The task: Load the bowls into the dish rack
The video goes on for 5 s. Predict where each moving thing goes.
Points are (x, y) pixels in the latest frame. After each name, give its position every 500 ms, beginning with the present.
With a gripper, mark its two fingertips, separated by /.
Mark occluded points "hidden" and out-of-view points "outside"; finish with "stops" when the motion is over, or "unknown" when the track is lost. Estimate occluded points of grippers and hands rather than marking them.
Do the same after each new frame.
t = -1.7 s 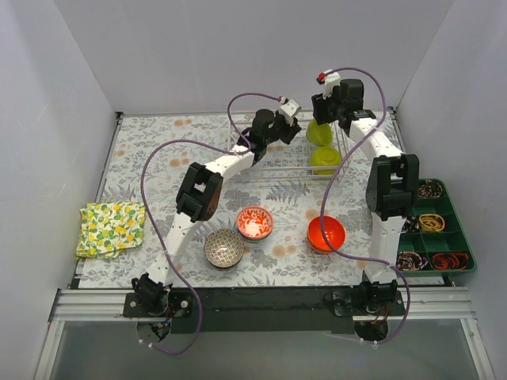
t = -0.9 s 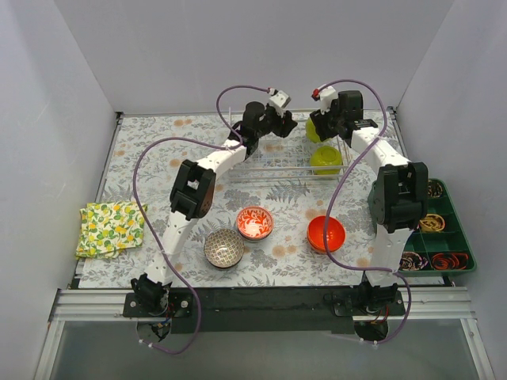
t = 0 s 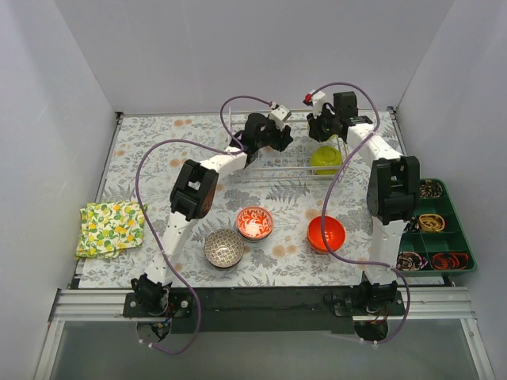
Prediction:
lime green bowl: (321, 130) (311, 127) (302, 132) (303, 145) (305, 149) (306, 150) (313, 153) (319, 156) (319, 156) (322, 157) (324, 156)
robot's left gripper: (286, 134)/(292, 139) (282, 122)/(289, 128) (277, 122)/(286, 128) (285, 126)/(285, 126) (297, 135)/(297, 135) (300, 138)/(300, 138) (303, 142)/(303, 142) (313, 140)/(313, 140) (299, 138)/(299, 138) (283, 145)/(283, 145) (281, 142)/(281, 142)
robot's right gripper: (309, 135)/(312, 132) (300, 121)/(301, 120) (300, 126)/(300, 126) (300, 138)/(301, 138) (303, 141)/(303, 142) (307, 142)/(311, 144) (321, 136)/(329, 137) (327, 140)/(332, 139) (314, 146)/(317, 145) (311, 149)/(313, 148) (320, 146)/(323, 145)

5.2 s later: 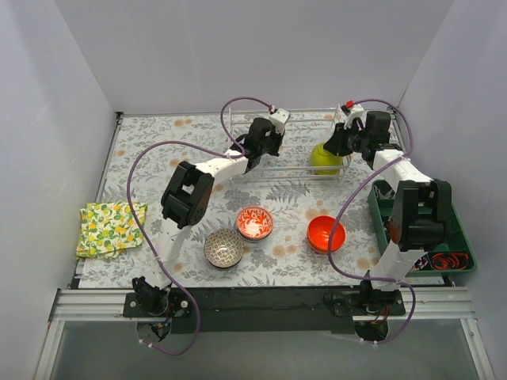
orange and white patterned bowl: (254, 222) (254, 222) (254, 222) (254, 222) (254, 222) (254, 222) (253, 214) (250, 198) (260, 128) (262, 122) (262, 120)
robot's left gripper: (281, 142)/(281, 142) (271, 112)/(287, 121) (200, 106)/(225, 118) (145, 164)/(174, 173) (131, 170)/(161, 175) (131, 170)/(161, 174) (130, 170)/(160, 174) (148, 159)/(173, 166) (193, 102)/(212, 113) (230, 116)/(239, 121) (247, 115)/(247, 115)
robot's right gripper: (324, 146)/(327, 145) (326, 136)/(333, 134) (298, 161)/(307, 148) (264, 217)/(266, 200) (260, 238)/(259, 222) (259, 241)/(257, 228) (256, 236)/(256, 236) (251, 215)/(251, 215) (265, 124)/(265, 124) (267, 119)/(267, 119) (265, 117)/(265, 117)

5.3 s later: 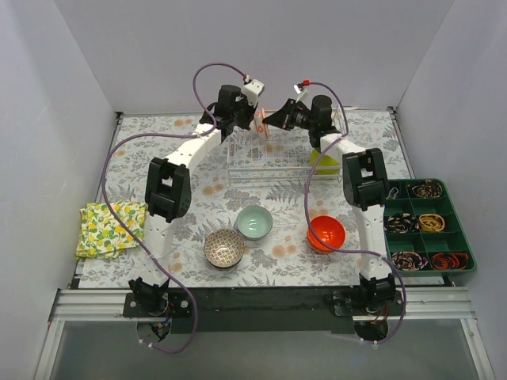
orange and white patterned bowl: (261, 124) (262, 124) (266, 121) (278, 122) (296, 133) stops
pale celadon bowl: (254, 223) (254, 223) (254, 223) (254, 223) (254, 223) (254, 223) (254, 223) (254, 223) (254, 220) (276, 127) (275, 123)
robot's left gripper: (254, 118)/(254, 118) (254, 119)/(254, 119) (254, 117)/(254, 117) (254, 116)/(254, 116) (253, 122)/(253, 122) (232, 100)/(248, 108) (174, 133)/(196, 137) (155, 146)/(180, 151) (163, 148)/(186, 153) (197, 105)/(212, 110) (242, 115)/(242, 115)
robot's right gripper: (264, 120)/(264, 120) (265, 120)/(265, 120) (272, 120)/(272, 120) (287, 123)/(289, 124) (300, 118)/(303, 119) (287, 131)/(296, 120) (266, 217)/(262, 202) (270, 238)/(263, 226) (261, 232)/(261, 232) (270, 138)/(270, 138) (274, 122)/(274, 122)

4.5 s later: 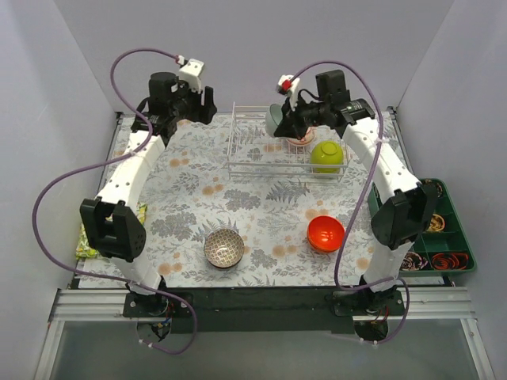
orange and white patterned bowl: (299, 133) (299, 133) (299, 133) (302, 132) (308, 132) (323, 131) stops
pale celadon bowl: (277, 120) (275, 123) (275, 128) (280, 129) (285, 128) (299, 124) stops
robot's left gripper: (202, 103)/(216, 109) (243, 116)/(243, 116) (257, 130)/(257, 130) (262, 135)/(262, 135) (270, 131)/(270, 131) (280, 135)/(280, 135) (281, 133)/(281, 133) (284, 129)/(284, 129) (281, 124)/(285, 127) (256, 113)/(270, 120) (258, 123)/(271, 129)
robot's right gripper: (273, 134)/(273, 133) (273, 122)/(273, 122) (274, 125)/(274, 125) (279, 127)/(279, 127) (281, 128)/(282, 128) (300, 120)/(301, 120) (304, 118)/(306, 119) (318, 116)/(321, 116) (298, 118)/(305, 113) (289, 125)/(296, 118) (288, 129)/(292, 126)

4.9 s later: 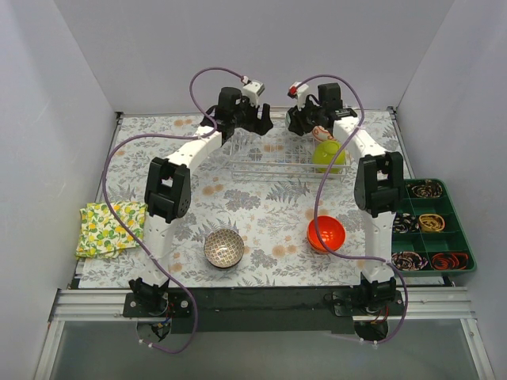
pale celadon bowl: (299, 121) (298, 123) (297, 124) (303, 125) (308, 125) (314, 123) (319, 124) (321, 125) (323, 126) (326, 127) (328, 127)
robot's left gripper: (258, 119)/(272, 125) (257, 128)/(270, 135) (258, 131)/(271, 137) (276, 132)/(276, 132) (277, 138)/(277, 138) (277, 142)/(277, 142) (274, 142)/(274, 142) (272, 142)/(272, 142) (267, 145)/(267, 145) stops
robot's right gripper: (288, 129)/(294, 122) (290, 127)/(290, 127) (294, 119)/(294, 119) (303, 120)/(303, 120) (310, 120)/(310, 120) (330, 120)/(331, 121) (344, 110)/(346, 110) (305, 106)/(305, 106) (314, 115)/(314, 115) (327, 117)/(327, 117) (328, 114)/(331, 114)

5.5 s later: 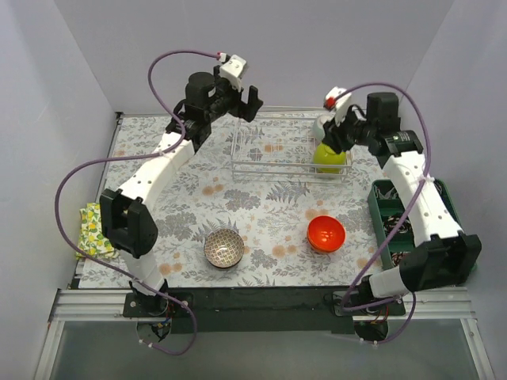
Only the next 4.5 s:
plain orange bowl: (326, 234) (326, 234) (326, 234) (326, 234) (326, 233) (322, 193) (302, 151) (278, 111) (268, 107) (264, 113)
robot's left gripper: (241, 89)/(261, 101) (189, 145)/(211, 154) (177, 144)/(200, 153) (173, 142)/(197, 150) (175, 144)/(198, 151) (185, 132)/(206, 139) (237, 136)/(241, 137) stops
robot's right gripper: (321, 141)/(330, 132) (341, 247)/(339, 231) (343, 256)/(338, 242) (335, 250)/(332, 241) (332, 252)/(331, 250) (327, 215)/(327, 214) (285, 141)/(285, 141) (271, 105)/(271, 105) (267, 109)/(267, 109) (262, 112)/(262, 112)

